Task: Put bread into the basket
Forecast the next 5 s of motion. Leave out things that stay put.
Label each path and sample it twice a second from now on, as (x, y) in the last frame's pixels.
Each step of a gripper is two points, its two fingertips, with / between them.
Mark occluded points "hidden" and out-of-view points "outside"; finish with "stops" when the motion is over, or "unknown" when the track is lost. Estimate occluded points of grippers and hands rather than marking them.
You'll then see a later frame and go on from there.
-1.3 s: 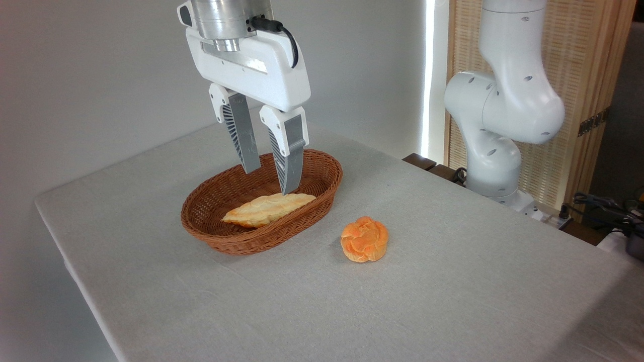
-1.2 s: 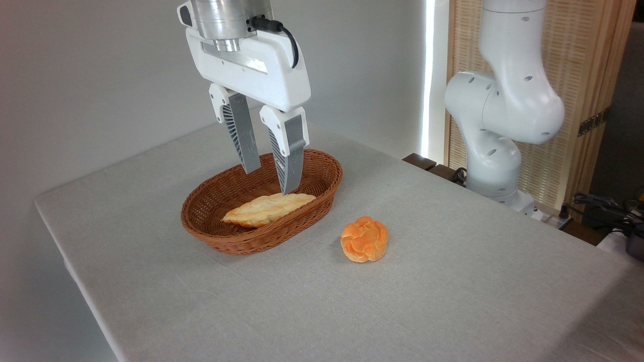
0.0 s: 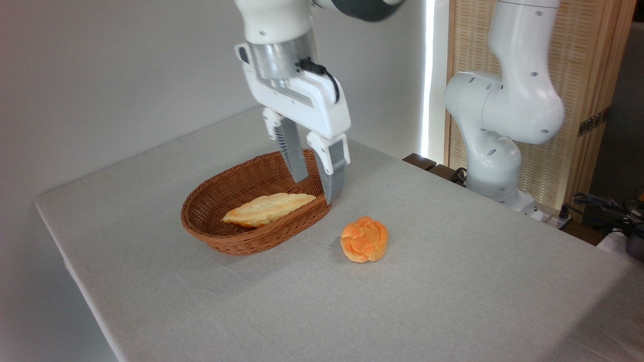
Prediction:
round orange bread roll: (364, 239) (364, 239) (362, 234) (361, 227) (352, 210) (309, 168) (290, 163) (296, 180) stops
white gripper with grey fingers: (302, 180)/(333, 202) (339, 221)/(366, 242) (351, 229)/(376, 250) (354, 225)/(375, 242) (345, 209)/(361, 220) (301, 168)/(319, 180) (281, 160)/(303, 176) (278, 156)/(305, 177) (267, 153)/(288, 175) (257, 147)/(287, 170) (249, 142)/(284, 167)

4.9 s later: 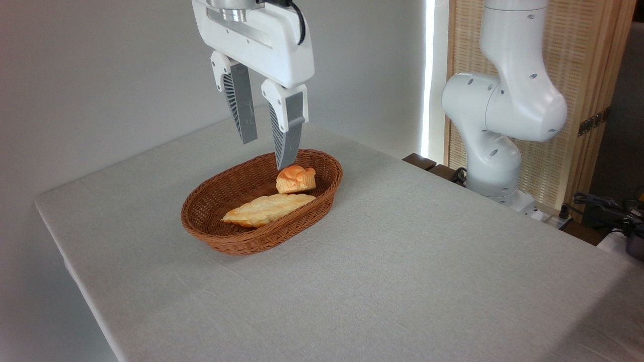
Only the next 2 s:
white gripper with grey fingers: (250, 142)/(286, 167) (248, 143)/(276, 166) (249, 154)/(277, 177) (245, 162)/(278, 184) (245, 162)/(278, 184)

